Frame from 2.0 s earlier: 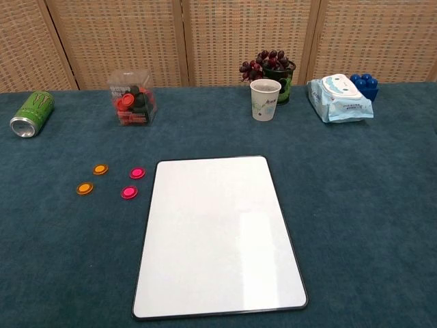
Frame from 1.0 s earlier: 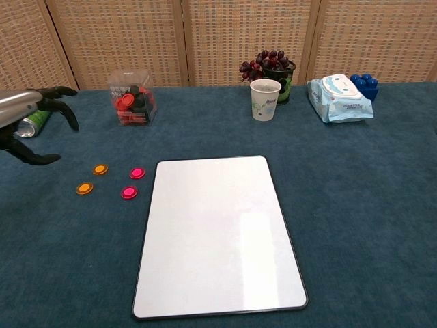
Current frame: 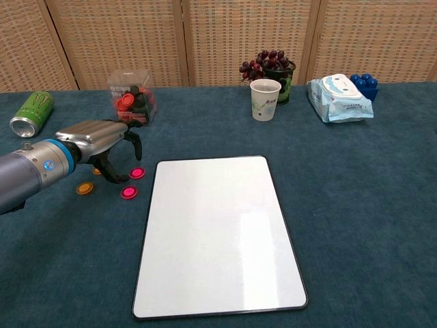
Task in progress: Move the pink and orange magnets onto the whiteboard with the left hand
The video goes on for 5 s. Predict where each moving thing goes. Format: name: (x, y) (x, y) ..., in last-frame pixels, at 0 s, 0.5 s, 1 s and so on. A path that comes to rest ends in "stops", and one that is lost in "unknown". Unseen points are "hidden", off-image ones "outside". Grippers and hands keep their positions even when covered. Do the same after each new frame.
pink round magnet: (137, 173) (139, 172) (144, 167) (168, 163) (185, 176) (188, 179) stops
pink round magnet: (129, 193) (129, 193) (129, 193) (129, 193) (129, 193) (129, 193) (129, 193) (129, 193) (143, 183) (181, 194) (191, 200)
robot's left hand: (134, 149) (142, 157) (142, 144) (175, 145) (184, 151) (133, 164) (130, 169) (136, 176) (145, 162) (192, 169) (195, 167)

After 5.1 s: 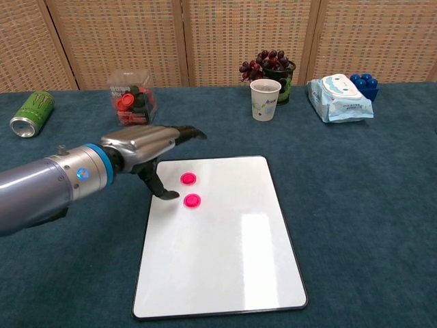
orange round magnet: hidden (100, 169) (100, 169) (100, 169) (100, 170) (113, 167) (157, 191) (163, 210) (162, 217) stops
robot's left hand: (187, 159) (98, 129) (83, 143) (97, 149) (102, 153) (115, 138) (168, 170) (174, 185) (174, 192) (136, 167) (73, 163)

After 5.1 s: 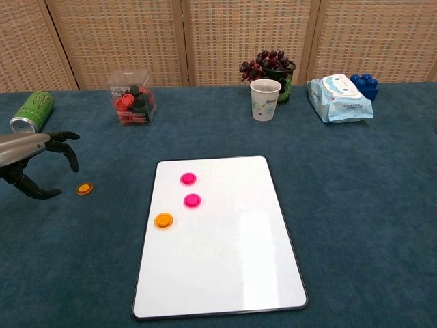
orange round magnet: (85, 188) (85, 188) (86, 190) (121, 192) (162, 215) (179, 239) (179, 244) (180, 248) (180, 251) stops
robot's left hand: (72, 164) (83, 168) (94, 174) (115, 164) (190, 197) (192, 209) (194, 216) (195, 218) (195, 217) (158, 164) (17, 125)

